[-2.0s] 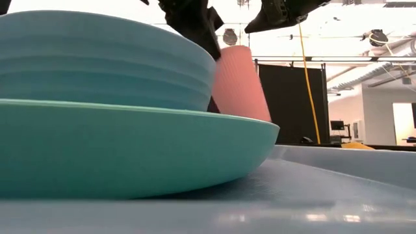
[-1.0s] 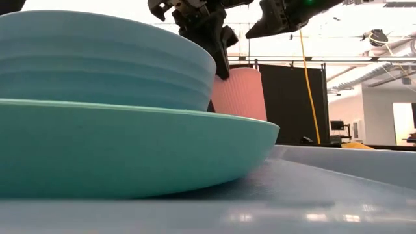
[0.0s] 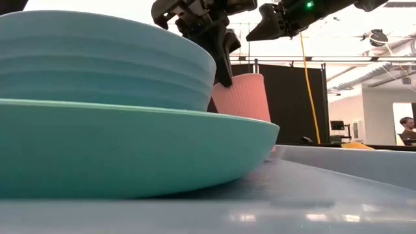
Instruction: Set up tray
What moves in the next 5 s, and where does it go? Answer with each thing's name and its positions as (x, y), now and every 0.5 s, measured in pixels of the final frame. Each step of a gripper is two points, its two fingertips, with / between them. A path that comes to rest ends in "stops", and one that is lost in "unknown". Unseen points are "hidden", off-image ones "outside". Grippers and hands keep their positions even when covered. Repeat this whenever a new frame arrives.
pink cup: (244, 119) (243, 118) (244, 118) (253, 118) stops
left gripper: (227, 87)/(231, 84) (225, 86)/(230, 83) (226, 85)/(231, 82) (225, 84)/(234, 81) (226, 83)/(237, 79) (230, 59)/(236, 55) outside outside outside outside outside
right gripper: (246, 40)/(248, 38) (246, 40)/(248, 38) (246, 40)/(248, 38) (246, 40)/(248, 38) (247, 44)/(249, 42) (247, 43)/(249, 41) (247, 43)/(249, 42) (247, 44)/(249, 42) (247, 44)/(249, 42) (250, 30)/(252, 28) (254, 12)/(256, 10)

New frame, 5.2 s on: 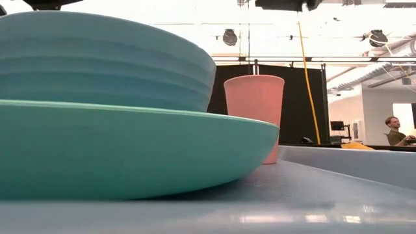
yellow cloth napkin: (359, 148) (359, 148) (359, 148) (359, 148) (359, 148) (359, 148) (356, 148) (348, 149) (342, 149) stops
right gripper: (255, 5)/(257, 3) outside (304, 30)/(302, 25) (350, 35)/(351, 30) (396, 40)/(399, 35) outside outside outside outside outside outside

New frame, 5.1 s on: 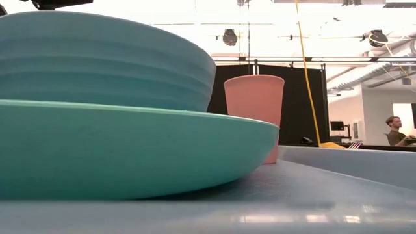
yellow cloth napkin: (338, 149) (338, 149) (346, 149) (376, 144) (371, 115) (355, 97) (336, 96) (310, 101) (264, 84) (205, 36) (182, 32)
right gripper: outside outside outside outside (397, 76)/(394, 71) (366, 44)/(364, 39) (336, 45)/(334, 41) (306, 55)/(304, 50) (270, 34)/(268, 31) outside outside

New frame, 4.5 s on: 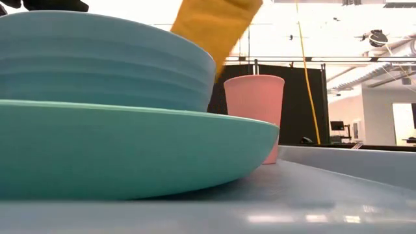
yellow cloth napkin: (205, 36) (182, 32) (168, 31) (164, 31) (157, 31) (148, 30) (138, 29) (120, 30) (100, 31) (75, 32) (48, 31)
left gripper: outside outside outside (112, 26)/(117, 23) (107, 27)/(112, 25) (100, 29)/(104, 26) (93, 31)/(96, 28) (72, 33)/(76, 30) (47, 35)/(52, 32) outside outside
right gripper: outside outside outside outside outside outside outside outside (132, 1)/(130, 0) (125, 2)/(123, 1) (99, 5)/(97, 3)

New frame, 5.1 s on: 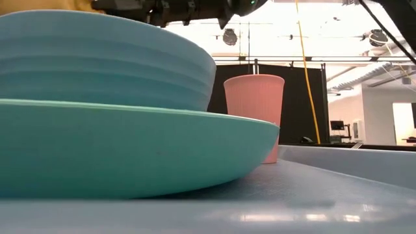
yellow cloth napkin: (42, 31) (34, 31) (31, 31) (26, 32) (23, 36) (23, 38) (23, 44) (23, 50) (23, 52) hidden hidden
right gripper: (92, 6)/(91, 3) (82, 7)/(81, 5) (75, 5)/(74, 2) (63, 4)/(62, 2) (56, 14)/(56, 11) (57, 17)/(57, 14) (61, 31)/(62, 28) (64, 41)/(65, 38) (64, 45)/(65, 42) (65, 51)/(66, 48) (67, 57)/(69, 55)

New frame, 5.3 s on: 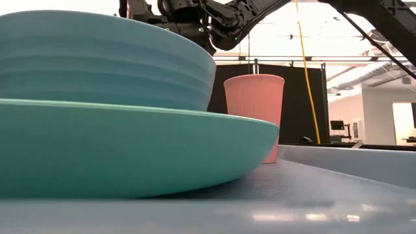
right gripper: (69, 61)/(70, 58) (71, 64)/(72, 62) (72, 66)/(76, 63) (66, 56)/(77, 54) (63, 26)/(77, 23) outside outside outside outside outside outside

